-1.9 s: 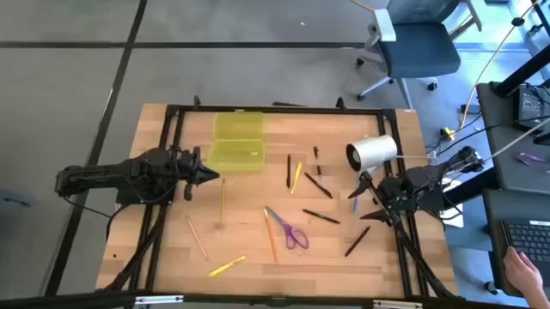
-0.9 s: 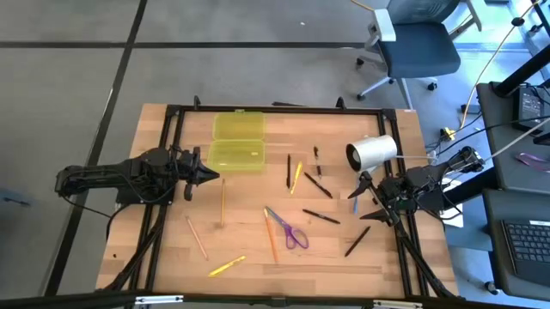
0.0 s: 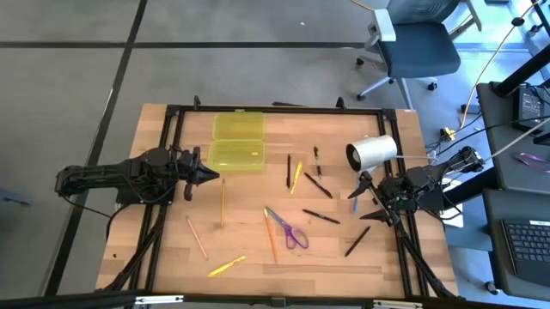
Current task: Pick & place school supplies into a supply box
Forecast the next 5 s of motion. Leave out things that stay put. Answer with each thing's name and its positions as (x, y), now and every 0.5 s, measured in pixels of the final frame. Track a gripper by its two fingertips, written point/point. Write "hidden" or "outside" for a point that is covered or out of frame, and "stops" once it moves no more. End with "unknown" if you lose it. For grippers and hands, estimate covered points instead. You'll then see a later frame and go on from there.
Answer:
robot's left gripper: (220, 176)/(220, 176) (220, 176)/(220, 176) (220, 176)/(220, 176) (220, 176)/(220, 176) (221, 172)/(220, 178) (221, 171)/(220, 178) (220, 162)/(221, 172) (220, 163)/(221, 173) (222, 158)/(222, 169) (215, 172)/(220, 180) (216, 194)/(226, 198)

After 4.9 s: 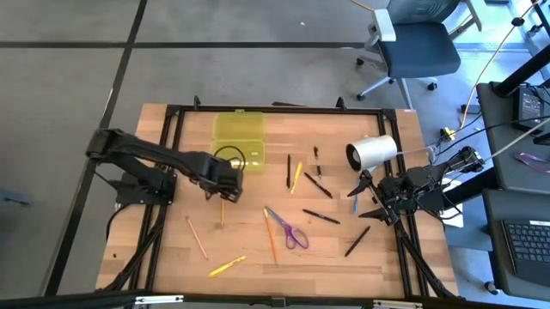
robot's left gripper: (217, 190)/(226, 194) (219, 202)/(229, 204) (222, 206)/(229, 208) (228, 211)/(230, 212) (233, 222)/(233, 222) (231, 228)/(231, 228) (231, 227)/(231, 229) (232, 226)/(231, 230) (233, 226)/(233, 231) (231, 226)/(231, 231) (223, 227)/(223, 229)
robot's right gripper: (358, 216)/(347, 196) (358, 216)/(347, 196) (358, 216)/(347, 196) (358, 216)/(347, 196) (358, 216)/(347, 196) (358, 216)/(347, 197) (356, 217)/(345, 197) (334, 220)/(326, 198) (317, 228)/(310, 205) stops

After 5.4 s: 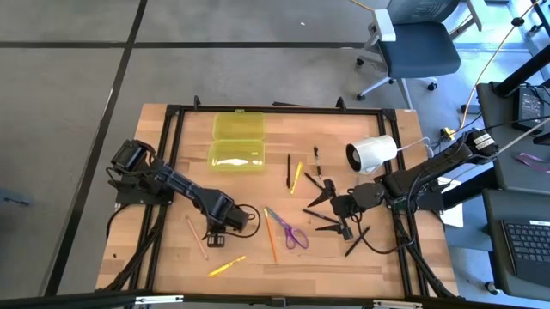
robot's left gripper: (217, 226)/(217, 227) (214, 229)/(214, 229) (219, 230)/(219, 230) (224, 227)/(224, 227) (246, 217)/(246, 217) (247, 214)/(247, 214) (247, 210)/(249, 215) (239, 214)/(241, 223) (225, 225)/(226, 235) (223, 228)/(223, 238) (222, 230)/(223, 240)
robot's right gripper: (315, 230)/(308, 207) (315, 230)/(308, 207) (314, 227)/(308, 204) (313, 226)/(308, 204) (313, 226)/(307, 203) (311, 226)/(305, 202) (303, 228)/(297, 205) (267, 244)/(262, 220) (242, 255)/(238, 231) (236, 244)/(236, 221) (236, 239)/(236, 219)

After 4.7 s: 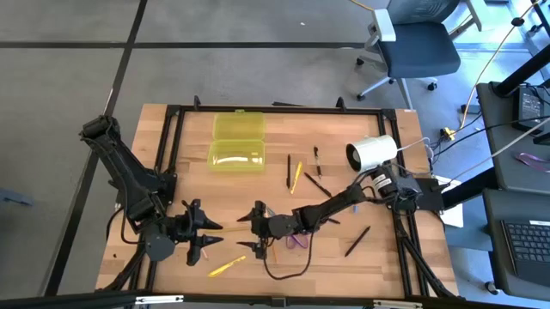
yellow pencil: (230, 229) (230, 229) (230, 229) (230, 229) (230, 229) (230, 229) (229, 227) (234, 220) (242, 185) (251, 154) (248, 147)
robot's left gripper: (223, 229)/(223, 238) (222, 230)/(223, 240) (222, 231)/(222, 241) (222, 229)/(223, 240) (222, 229)/(223, 239) (222, 229)/(222, 239) (222, 229)/(222, 239) (219, 221)/(219, 232) (217, 208)/(217, 219) (216, 187)/(219, 197) (222, 174)/(226, 183)
robot's right gripper: (237, 242)/(237, 221) (233, 242)/(232, 222) (238, 238)/(237, 223) (241, 233)/(241, 224) (243, 231)/(243, 225) (242, 230)/(242, 224) (242, 227)/(242, 226) (240, 225)/(240, 223) (245, 185)/(245, 184) (256, 148)/(257, 147) (251, 146)/(251, 145)

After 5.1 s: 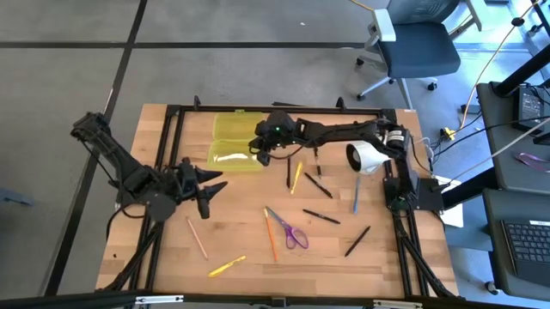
pink pencil: (197, 238) (197, 238) (197, 238) (197, 238) (197, 238) (197, 238) hidden hidden hidden hidden (226, 228)
robot's left gripper: (224, 173)/(228, 182) (227, 174)/(231, 183) (227, 174)/(231, 183) (227, 177)/(231, 186) (226, 206)/(226, 215) (223, 215)/(222, 224) (208, 234)/(203, 243) (202, 234)/(197, 242) (200, 235)/(196, 241) (205, 237)/(205, 238) (234, 228)/(234, 228)
robot's right gripper: (249, 146)/(250, 144) (241, 148)/(242, 147) (244, 152)/(245, 151) (244, 154)/(245, 153) (244, 156)/(246, 152) (244, 156)/(247, 151) (262, 195)/(265, 189) (287, 206)/(290, 200) (303, 210)/(306, 204) (338, 194)/(341, 188) (359, 174)/(362, 167)

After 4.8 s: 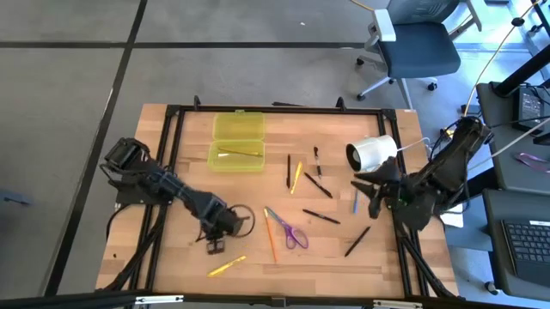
pink pencil: (217, 234) (241, 220) (238, 210) (236, 207) hidden hidden hidden (240, 149) stops
robot's left gripper: (220, 234)/(220, 234) (243, 216)/(243, 216) (237, 204)/(237, 204) (237, 205)/(237, 205) (243, 197)/(243, 197) (240, 155)/(240, 155) (242, 149)/(242, 150) (241, 154)/(241, 154) (240, 153)/(241, 157) (235, 147)/(236, 151) (245, 199)/(245, 204)
robot's right gripper: (352, 182)/(355, 175) (368, 165)/(371, 159) (373, 160)/(375, 153) (372, 158)/(375, 152) (369, 161)/(372, 155) (365, 166)/(368, 160) stops

